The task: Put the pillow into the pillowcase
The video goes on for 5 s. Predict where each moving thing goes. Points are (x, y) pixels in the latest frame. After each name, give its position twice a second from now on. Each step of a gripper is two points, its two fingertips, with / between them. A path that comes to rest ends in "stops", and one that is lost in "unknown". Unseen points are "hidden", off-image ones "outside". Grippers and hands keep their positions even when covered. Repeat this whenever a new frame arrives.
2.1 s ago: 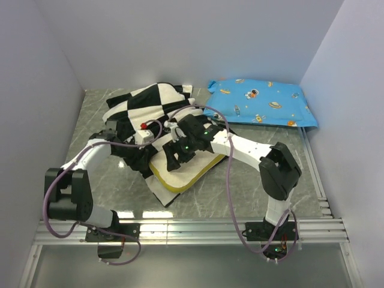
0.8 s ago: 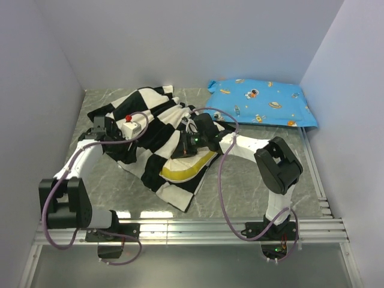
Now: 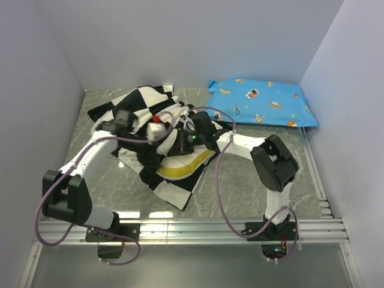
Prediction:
white pillow with yellow band: (161, 137) (161, 137) (163, 137) (164, 138) (164, 138) (169, 138) (171, 142) (171, 145) stops
black and white checkered pillowcase: (157, 138) (157, 138) (160, 139) (161, 140) (160, 140) (169, 141) (169, 141) (164, 140) stops
robot's left gripper: (160, 160)/(161, 166) (121, 147)/(127, 151) (163, 164)/(163, 164) (145, 152)/(149, 156) (103, 149)/(111, 153) (145, 159)/(145, 159) (134, 147)/(140, 151) (116, 137)/(124, 140) (145, 167)/(145, 167) (123, 140)/(130, 144) (150, 154)/(150, 154)
robot's right gripper: (168, 154)/(168, 154) (168, 155)/(168, 155) (168, 155)/(168, 155) (168, 156)/(168, 156) (172, 157)/(172, 157) (169, 159)/(169, 159) (176, 162)/(179, 162) (182, 171)/(190, 170) (174, 174)/(174, 174) (172, 173)/(172, 173) (171, 173)/(171, 173)

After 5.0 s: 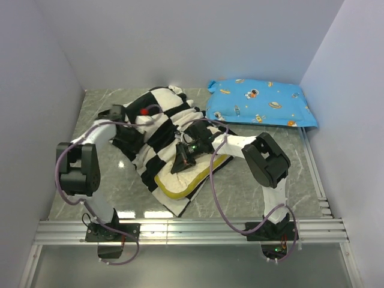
white pillow with yellow band: (169, 147) (170, 147) (167, 146) (167, 146) (167, 144) (167, 144) (165, 145) (163, 145) (162, 144) (156, 140) (148, 134)
black and white checkered pillowcase: (164, 141) (167, 143) (163, 141) (163, 141) (166, 143) (165, 142) (159, 141) (155, 139) (155, 139) (153, 138) (152, 137)
robot's left gripper: (145, 152)/(145, 152) (140, 150)/(144, 152) (114, 147)/(123, 152) (130, 161)/(130, 161) (145, 173)/(145, 173) (149, 168)/(150, 173) (150, 138)/(158, 153) (202, 143)/(211, 162) (205, 151)/(205, 151) (196, 145)/(196, 145) (170, 125)/(170, 125)
robot's right gripper: (171, 173)/(171, 173) (169, 171)/(169, 171) (169, 171)/(169, 171) (167, 170)/(167, 170) (163, 166)/(163, 166) (163, 165)/(163, 165) (182, 148)/(189, 148) (232, 140)/(242, 145) (228, 142)/(239, 149) (219, 150)/(219, 150) (230, 152)/(230, 152)

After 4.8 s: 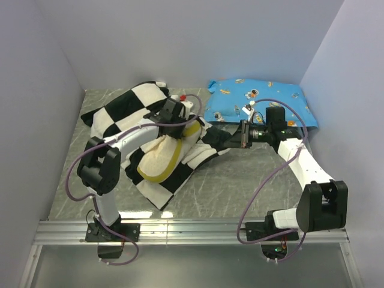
white pillow with yellow band: (149, 136) (145, 130) (138, 130) (140, 125) (128, 120) (145, 132) (150, 136) (149, 133) (138, 119) (144, 118) (146, 118)
black and white checkered pillowcase: (150, 137) (155, 137) (151, 136) (153, 130) (148, 122) (152, 130) (154, 134) (154, 133) (148, 126) (145, 123) (144, 122)
robot's left gripper: (180, 134)/(180, 135) (164, 119)/(164, 119) (152, 123)/(152, 123) (153, 112)/(154, 112) (120, 98)/(121, 98) (168, 125)/(178, 127) (171, 147)/(182, 158) (175, 166)/(175, 167) (141, 136)/(141, 136) (169, 133)/(169, 133) (172, 129)/(172, 129)
robot's right gripper: (223, 145)/(223, 145) (246, 145)/(246, 145) (225, 140)/(225, 140) (219, 116)/(219, 116) (226, 115)/(226, 115) (225, 121)/(225, 121) (223, 141)/(231, 148) (221, 144)/(231, 150) (231, 135)/(244, 139) (190, 163)/(201, 167) (178, 152)/(189, 158)

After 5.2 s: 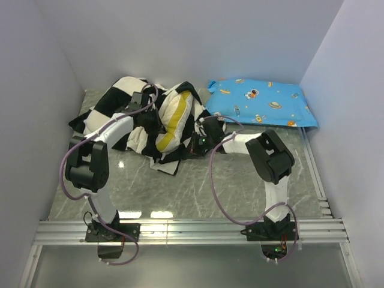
white pillow with yellow band: (145, 118) (141, 120) (153, 128) (154, 128) (154, 128) (153, 135) (154, 136) (150, 134) (144, 134) (142, 136) (142, 136)
black and white checkered pillowcase: (144, 122) (146, 125) (154, 134) (155, 134) (155, 135) (155, 142) (155, 142) (153, 141) (150, 141) stops
robot's left gripper: (165, 132)/(165, 132) (141, 128)/(141, 128) (160, 142)/(172, 149) (161, 138)/(170, 143) (184, 147)/(184, 147) (177, 142)/(183, 146) (203, 140)/(213, 147) (190, 134)/(196, 137) (178, 130)/(178, 130) (182, 130)/(182, 130) (182, 132)/(182, 132)
robot's right gripper: (181, 156)/(181, 156) (209, 150)/(209, 150) (208, 165)/(210, 165) (211, 148)/(214, 150) (187, 152)/(187, 152) (200, 148)/(203, 149) (216, 151)/(220, 152) (220, 154)/(226, 157) (215, 133)/(218, 134) (191, 137)/(196, 140) (182, 129)/(188, 134)

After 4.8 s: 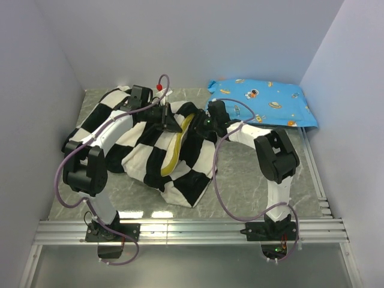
white pillow with yellow band: (142, 136) (142, 137) (139, 142) (140, 143) (143, 140) (143, 140) (143, 139) (147, 135) (147, 134) stops
robot's left gripper: (183, 131)/(183, 131) (180, 134)/(180, 134) (166, 150)/(166, 150) (186, 156)/(186, 156) (185, 135)/(192, 132) (162, 135)/(172, 140) (172, 164)/(178, 172) (177, 158)/(177, 158) (178, 157)/(178, 157) (178, 155)/(178, 155) (181, 151)/(181, 151)
robot's right gripper: (183, 129)/(189, 134) (189, 136)/(189, 136) (203, 127)/(203, 127) (185, 136)/(185, 136) (189, 126)/(189, 126) (184, 119)/(188, 121) (209, 140)/(215, 142) (198, 157)/(204, 160) (189, 154)/(195, 158) (189, 158)/(190, 158) (194, 148)/(194, 148)

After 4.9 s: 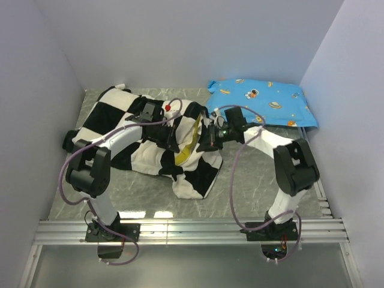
white pillow with yellow band: (147, 131) (148, 134) (151, 141) (152, 143) (152, 143) (152, 144) (154, 144) (155, 148) (155, 148) (157, 147) (168, 149)
black and white checkered pillowcase: (148, 137) (151, 137) (153, 145) (154, 147) (154, 147) (155, 148) (157, 149) (160, 152) (160, 153) (162, 151) (175, 150)
robot's left gripper: (179, 151)/(179, 151) (188, 163)/(188, 163) (174, 151)/(177, 154) (181, 127)/(191, 133) (191, 126)/(200, 130) (194, 139)/(194, 139) (201, 122)/(201, 122) (201, 155)/(202, 155) (188, 147)/(193, 152) (166, 130)/(173, 133) (175, 164)/(177, 165)
robot's right gripper: (196, 151)/(196, 151) (196, 131)/(196, 131) (187, 161)/(188, 162) (222, 128)/(227, 130) (205, 136)/(207, 137) (216, 116)/(216, 116) (206, 131)/(206, 131) (212, 120)/(213, 121) (227, 126)/(236, 127) (213, 134)/(213, 134) (226, 106)/(226, 106)

